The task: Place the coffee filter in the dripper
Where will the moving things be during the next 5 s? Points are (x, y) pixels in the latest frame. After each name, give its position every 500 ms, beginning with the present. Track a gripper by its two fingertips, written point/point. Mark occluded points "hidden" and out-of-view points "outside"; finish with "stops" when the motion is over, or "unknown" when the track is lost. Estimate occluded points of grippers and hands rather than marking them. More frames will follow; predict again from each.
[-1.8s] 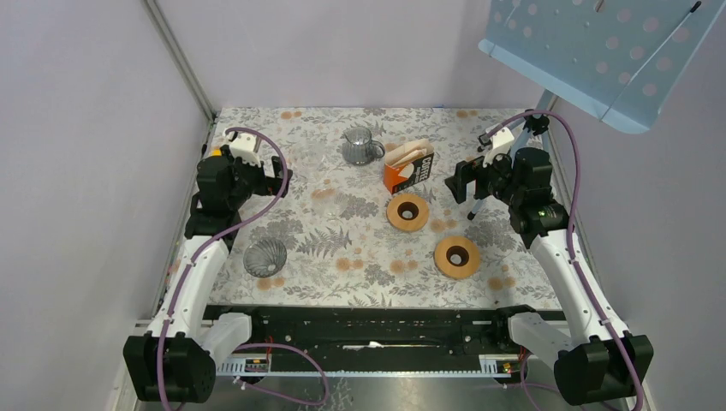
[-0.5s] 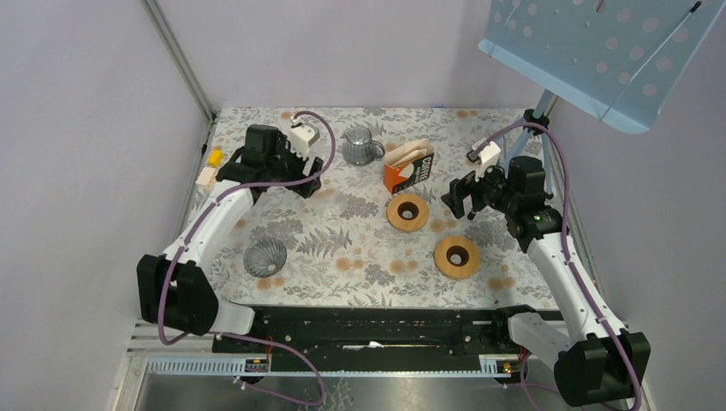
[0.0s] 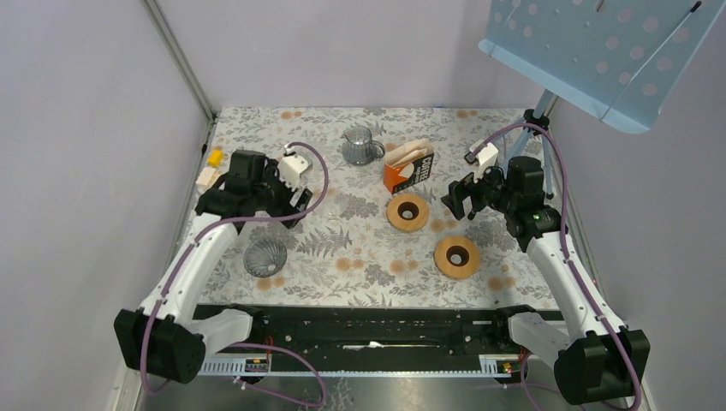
clear glass carafe: (322, 169) (322, 169) (322, 169) (322, 169) (322, 169) (322, 169) (322, 169) (331, 183) (357, 230) (369, 246) (371, 245)
robot's left gripper: (285, 195)/(306, 213) (311, 177)/(329, 192) (304, 198)/(319, 221) (301, 179)/(321, 196) (309, 155)/(328, 165) (317, 153)/(331, 160) (319, 163)/(322, 164) (322, 154)/(323, 155) (365, 235)/(365, 237) (370, 255)/(370, 257) (376, 253)/(378, 265)
robot's right gripper: (442, 198)/(466, 178) (442, 200)/(466, 180) (442, 202)/(466, 181) (442, 204)/(465, 184) (442, 205)/(465, 185) (442, 207)/(465, 186) (442, 207)/(465, 187) (445, 205)/(469, 185) (454, 196)/(482, 180) (454, 205)/(480, 188) (454, 225)/(476, 205)

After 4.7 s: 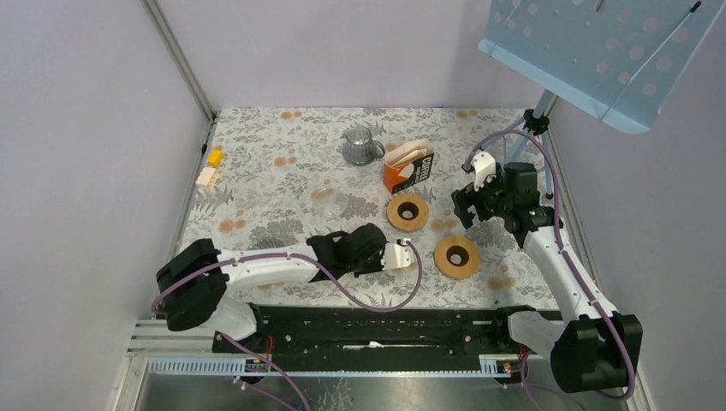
wooden dripper holder ring: (456, 257) (456, 257) (456, 257) (442, 246) (427, 234) (411, 223) (376, 235) stops
robot's left gripper: (372, 257)/(373, 258) (373, 241)/(378, 272) (372, 208)/(382, 244) (369, 202)/(380, 237) (341, 171)/(363, 201) (272, 144)/(305, 152) (244, 152)/(277, 151) (243, 154)/(276, 154) (247, 164)/(279, 165) (254, 166)/(285, 171) (294, 181)/(314, 189)
robot's right gripper: (455, 211)/(480, 192) (453, 241)/(471, 219) (462, 255)/(480, 233) (461, 258)/(475, 242) (462, 246)/(470, 237) (412, 215)/(416, 202) (375, 230)/(378, 217) (375, 232)/(378, 220) (372, 233)/(377, 214) (375, 218)/(383, 193) (400, 208)/(412, 185)

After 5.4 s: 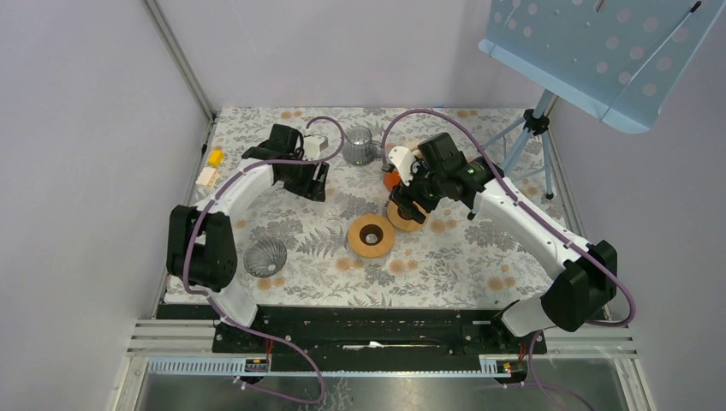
clear glass dripper: (326, 202) (326, 202) (332, 199) (359, 204) (371, 224) (370, 229) stops
robot's left gripper: (308, 192)/(324, 199) (317, 198)/(324, 200) (324, 186)/(324, 186) (353, 195)/(353, 195) (367, 211)/(368, 211) (365, 213)/(366, 213) (365, 217)/(366, 217) stops
robot's right gripper: (405, 215)/(417, 193) (407, 217)/(419, 195) (404, 211)/(413, 187) (398, 228)/(399, 197) (398, 237)/(396, 206) (394, 241)/(392, 212) (385, 253)/(380, 228) (380, 251)/(378, 238) stops

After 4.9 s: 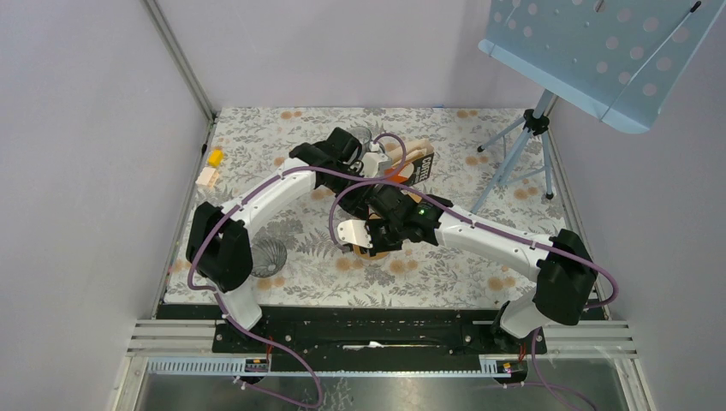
orange coffee filter box: (408, 167) (408, 167) (408, 167) (408, 167) (408, 168) (413, 168) (418, 168) (428, 172) (434, 177) stops
robot's left gripper: (368, 219)/(368, 220) (365, 219)/(368, 221) (364, 206)/(372, 214) (340, 151)/(358, 160) (317, 142)/(340, 150) stops
robot's right gripper: (376, 247)/(375, 242) (382, 251)/(379, 238) (380, 249)/(377, 229) (395, 213)/(399, 191) (405, 153)/(418, 137) (410, 169)/(417, 146) (411, 171)/(412, 161) (427, 175)/(427, 175) (429, 172)/(436, 167) (434, 160)/(443, 153) (444, 159)/(450, 154)

